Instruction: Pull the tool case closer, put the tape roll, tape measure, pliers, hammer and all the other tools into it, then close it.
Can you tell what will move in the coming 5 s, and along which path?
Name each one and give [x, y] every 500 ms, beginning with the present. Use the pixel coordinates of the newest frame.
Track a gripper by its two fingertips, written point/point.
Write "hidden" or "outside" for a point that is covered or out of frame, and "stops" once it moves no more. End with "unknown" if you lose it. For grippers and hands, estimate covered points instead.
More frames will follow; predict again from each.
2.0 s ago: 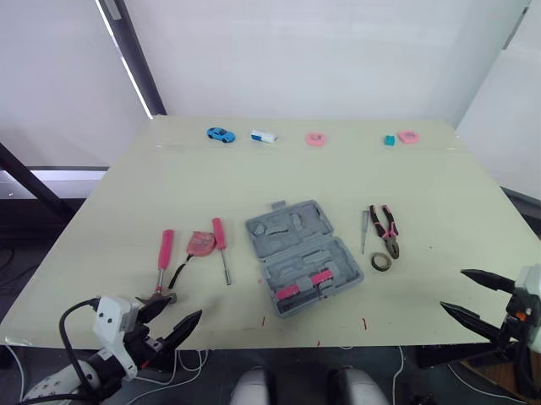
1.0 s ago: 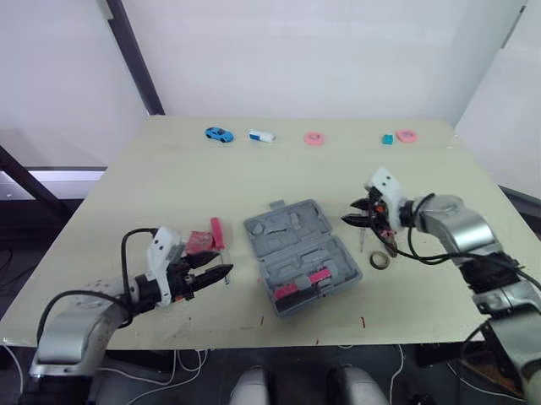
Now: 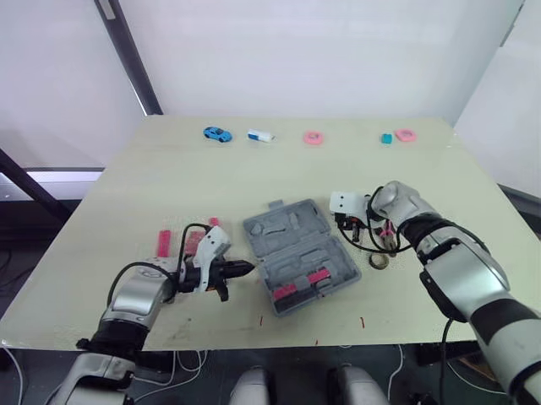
grey tool case: [303, 258] [304, 259] [305, 260] [307, 262] [311, 265] [316, 270] [315, 270] [312, 269] [311, 270] [310, 275] [310, 281]
left gripper: [253, 265]/[255, 267] [256, 263]/[258, 265] [260, 262]/[262, 264] [263, 260]/[265, 262] [267, 258]/[269, 260] [274, 262]/[276, 263] [273, 261]/[274, 262] [271, 260]/[273, 262] [269, 262]/[271, 263] [268, 267]/[270, 268] [267, 272]/[269, 274]
right gripper: [337, 224]/[336, 227] [338, 231]/[337, 233] [340, 237]/[338, 239] [341, 243]/[339, 246] [347, 251]/[345, 254] [356, 261]/[354, 262] [357, 262]/[355, 264] [351, 260]/[350, 261] [347, 259]/[346, 261] [347, 263]/[345, 265] [347, 269]/[345, 271]

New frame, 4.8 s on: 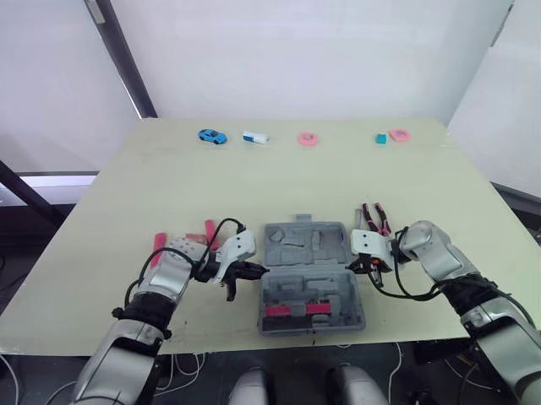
grey tool case: [310, 278] [309, 286] [309, 291] [310, 296] [310, 300] [311, 305] [312, 308] stops
left gripper: [268, 269]/[270, 271] [266, 276]/[268, 278] [266, 281]/[268, 282] [266, 285]/[267, 287] [266, 288]/[268, 290] [267, 292]/[269, 294] [268, 296]/[269, 298] [268, 299]/[270, 300] [269, 298]/[270, 300] [249, 269]/[250, 272] [186, 283]/[205, 292]
right gripper: [347, 267]/[345, 268] [347, 273]/[345, 275] [348, 279]/[346, 280] [349, 283]/[347, 285] [350, 288]/[348, 289] [351, 292]/[349, 294] [352, 295]/[351, 296] [353, 297]/[352, 299] [354, 296]/[353, 299] [375, 263]/[374, 267] [439, 262]/[422, 283]

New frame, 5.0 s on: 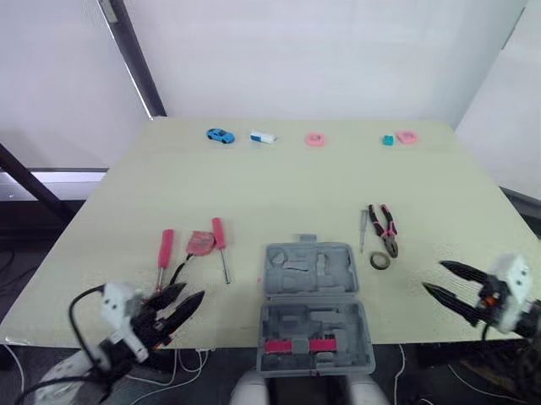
black tape roll: [380, 262] [380, 262] [380, 262] [380, 262] [380, 262] [379, 261] [353, 238] [277, 249] [274, 254] [271, 258] [270, 256]
left gripper: [186, 283]/[205, 292] [192, 268]/[213, 284] [211, 250]/[230, 275] [230, 263]/[237, 306] [224, 265]/[231, 307] [228, 259]/[236, 301] [226, 255]/[238, 289] [186, 257]/[205, 283] stops
right gripper: [439, 262]/[422, 283] [439, 255]/[423, 284] [425, 240]/[413, 276] [383, 247]/[374, 272] [379, 254]/[377, 272] [378, 258]/[376, 265] [353, 235]/[352, 242] [277, 246]/[276, 254] [275, 251]/[273, 258] [273, 255]/[270, 262] [265, 233]/[262, 254]

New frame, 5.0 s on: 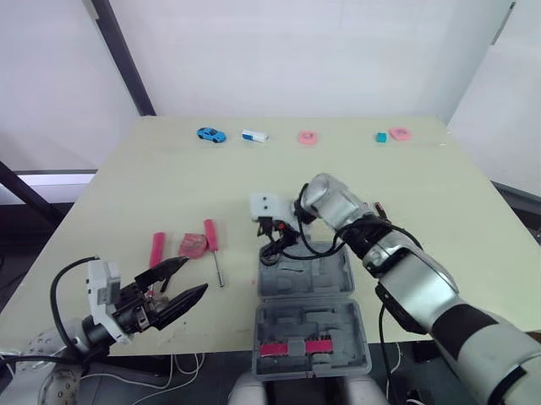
left gripper: [189, 257]/[208, 284] [189, 256]/[209, 283] [190, 255]/[209, 282] [190, 254]/[209, 281] [190, 254]/[210, 280] [190, 254]/[209, 280] [197, 256]/[216, 279] [164, 294]/[188, 309] [147, 295]/[177, 303] [156, 261]/[189, 267] [166, 262]/[194, 264]
right gripper: [265, 233]/[262, 254] [249, 239]/[245, 252] [257, 242]/[254, 255] [265, 246]/[263, 258] [270, 246]/[267, 258] [280, 240]/[277, 252] [276, 222]/[272, 235] [382, 257]/[368, 278] [423, 264]/[405, 295] [374, 243]/[364, 288] [348, 240]/[346, 293]

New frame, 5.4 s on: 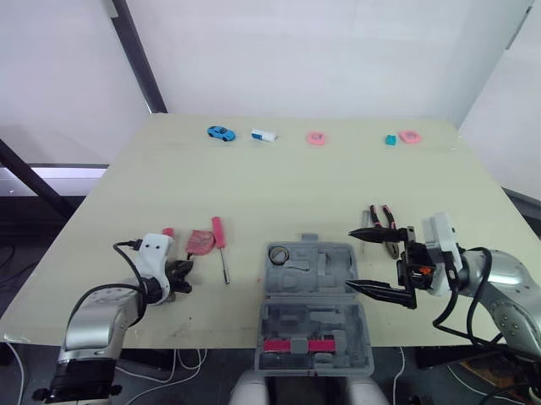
pink tape measure: [200, 243] [199, 259] [197, 286] [199, 304] [200, 306] [201, 305] [201, 305] [201, 305] [203, 305] [206, 304] [210, 302]
left gripper: [176, 264]/[193, 262] [191, 281]/[197, 281] [200, 310]/[204, 312] [188, 329]/[192, 332] [174, 309]/[184, 326] [166, 284]/[180, 316] [186, 281]/[191, 316] [205, 279]/[202, 316] [207, 285]/[202, 323] [206, 289]/[204, 325] [208, 289]/[211, 319]
right gripper: [348, 234]/[345, 283] [350, 234]/[346, 282] [352, 238]/[348, 285] [352, 246]/[350, 295] [353, 247]/[352, 297] [356, 247]/[354, 298] [358, 249]/[355, 300] [360, 250]/[357, 302] stops

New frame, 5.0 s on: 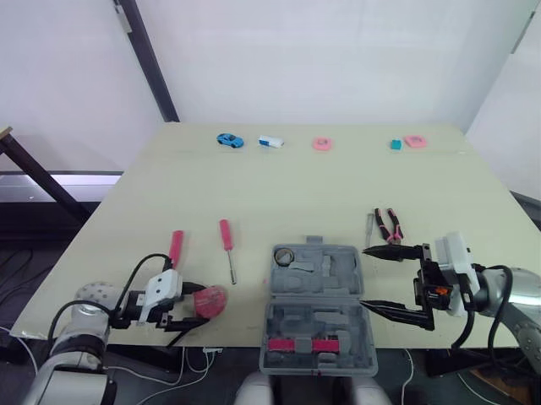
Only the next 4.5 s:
pink tape measure: [210, 302] [226, 290] [263, 268] [306, 245] [321, 252] [347, 264] [373, 276] [388, 282] stops
left gripper: [208, 289]/[211, 319] [225, 275]/[226, 309] [261, 250]/[261, 288] [305, 226]/[302, 267] [306, 231]/[303, 272] [292, 239]/[292, 283] [279, 247]/[282, 293] [273, 255]/[277, 303] [271, 255]/[277, 303] [266, 259]/[268, 307]
right gripper: [362, 251]/[359, 302] [357, 247]/[350, 294] [344, 249]/[332, 282] [322, 250]/[312, 259] [323, 248]/[320, 246] [349, 262]/[346, 258] [375, 275]/[372, 271] [384, 280]/[380, 275] [410, 272]/[402, 290] [400, 258]/[405, 293]

